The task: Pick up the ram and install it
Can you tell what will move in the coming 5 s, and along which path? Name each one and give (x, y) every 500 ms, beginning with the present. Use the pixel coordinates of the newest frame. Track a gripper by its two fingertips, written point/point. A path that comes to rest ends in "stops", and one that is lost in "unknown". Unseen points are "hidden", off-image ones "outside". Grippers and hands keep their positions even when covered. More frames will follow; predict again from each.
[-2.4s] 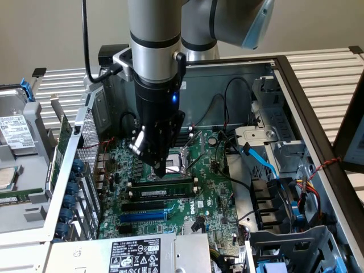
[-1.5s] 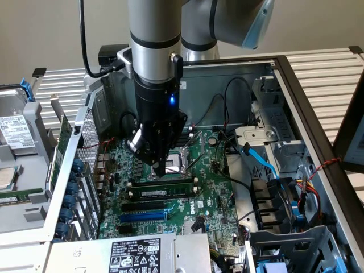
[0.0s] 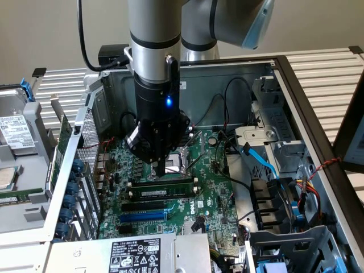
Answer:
black two-finger gripper: (159, 176)/(162, 175) (160, 177)/(163, 176) (160, 178)/(163, 177) (161, 178)/(164, 178) (161, 179)/(165, 178) (161, 179)/(165, 178) (161, 179)/(164, 178) (161, 179)/(164, 178) (162, 179)/(165, 178) (164, 178)/(167, 178) (172, 178)/(176, 177)

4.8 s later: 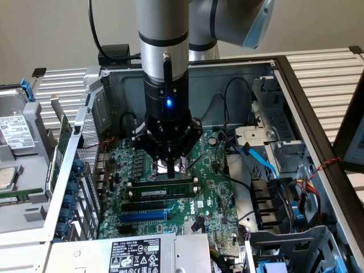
black two-finger gripper: (169, 178)/(173, 177) (176, 177)/(180, 177) (182, 181)/(185, 181) (185, 188)/(189, 188) stops

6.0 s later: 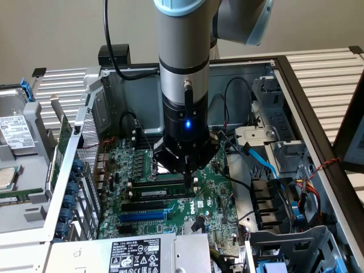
black two-finger gripper: (186, 188)/(189, 188) (186, 188)/(189, 188) (186, 189)/(189, 189) (186, 190)/(189, 190) (186, 188)/(189, 188) (186, 186)/(189, 186) (184, 181)/(188, 181) (182, 176)/(185, 176) (175, 175)/(179, 174) (169, 173)/(172, 172) (162, 171)/(166, 171)

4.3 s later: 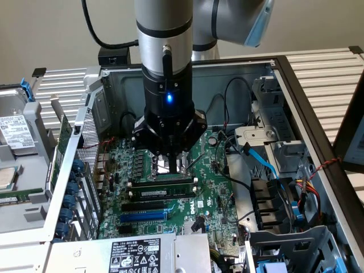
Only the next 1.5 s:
black two-finger gripper: (171, 173)/(175, 173) (165, 172)/(168, 171) (162, 171)/(165, 170) (161, 169)/(165, 169)

